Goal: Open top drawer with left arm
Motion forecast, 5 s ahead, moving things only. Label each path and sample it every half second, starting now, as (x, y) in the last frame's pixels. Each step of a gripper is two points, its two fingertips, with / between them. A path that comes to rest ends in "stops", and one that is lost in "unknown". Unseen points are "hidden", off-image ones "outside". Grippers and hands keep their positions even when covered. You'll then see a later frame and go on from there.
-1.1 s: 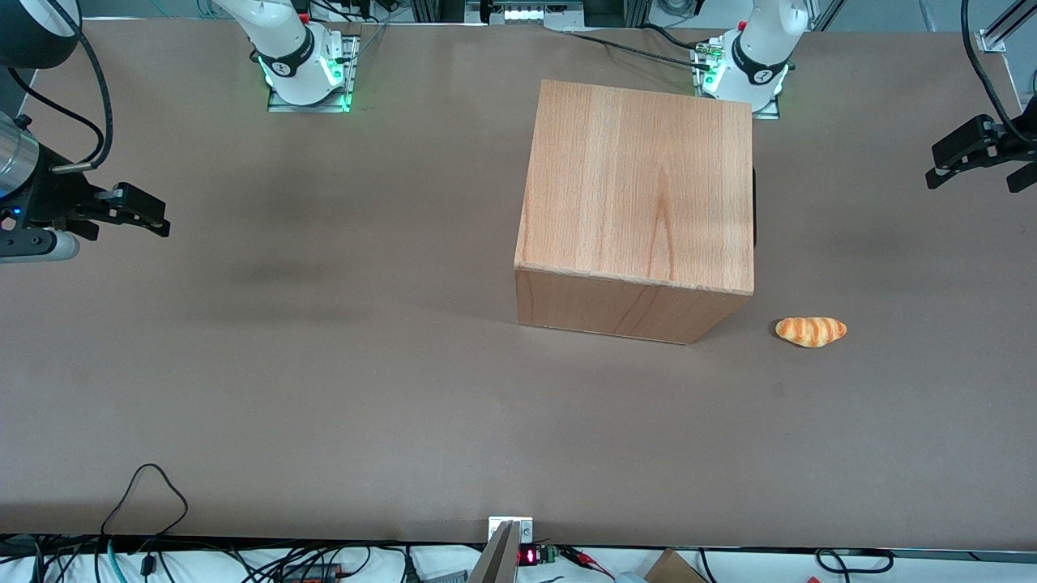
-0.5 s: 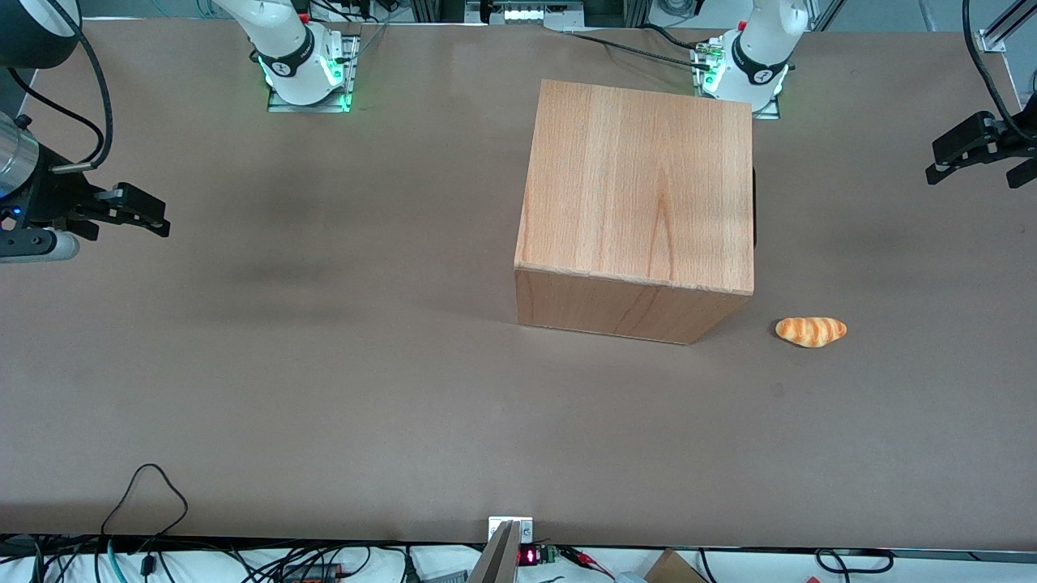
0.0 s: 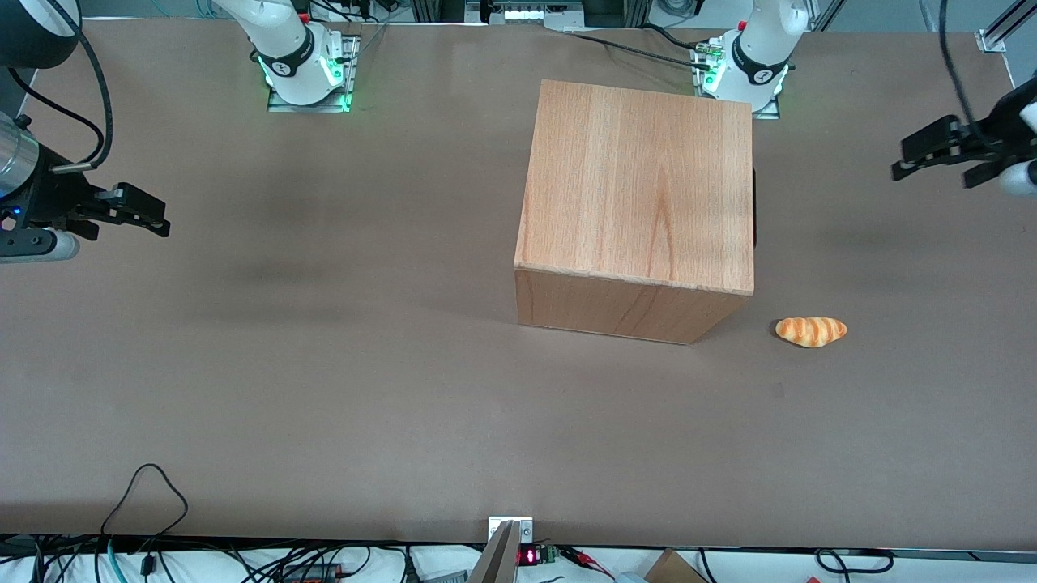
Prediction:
wooden top drawer with black handle: (659, 214) (659, 214) (659, 214) (659, 214) (659, 214) (659, 214) (660, 214) (661, 214) (668, 214) (689, 216) (714, 218)
right gripper: (894, 178)/(893, 167) (833, 199)/(833, 189) (794, 212)/(794, 204) (765, 219)/(765, 211) (755, 220)/(755, 212) (744, 219)/(744, 211) (741, 218)/(741, 211) (741, 217)/(741, 212) (750, 219)/(750, 214) (774, 222)/(774, 217) (800, 223)/(800, 218)

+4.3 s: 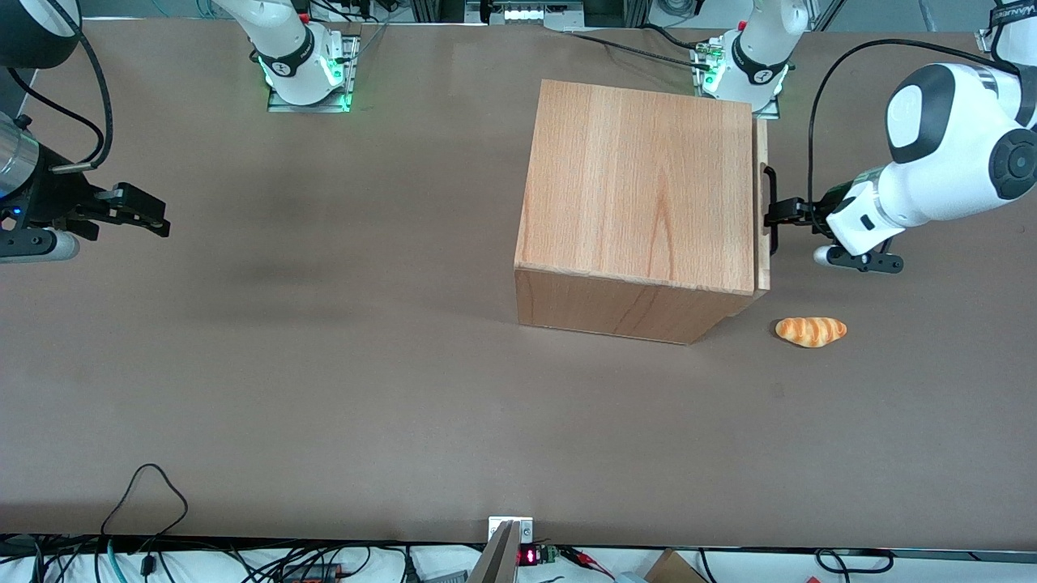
wooden top drawer with black handle: (679, 215) (703, 218) (728, 220) (752, 222) (777, 224) (796, 227) stops
right gripper: (763, 222)/(763, 217) (789, 223)/(789, 218) (815, 224)/(815, 218) (841, 225)/(841, 219) (869, 224)/(869, 217) (890, 223)/(890, 217) (907, 230)/(907, 220) (923, 224)/(923, 214) (918, 218)/(916, 207) (898, 205)/(897, 193) (899, 187)/(897, 176)

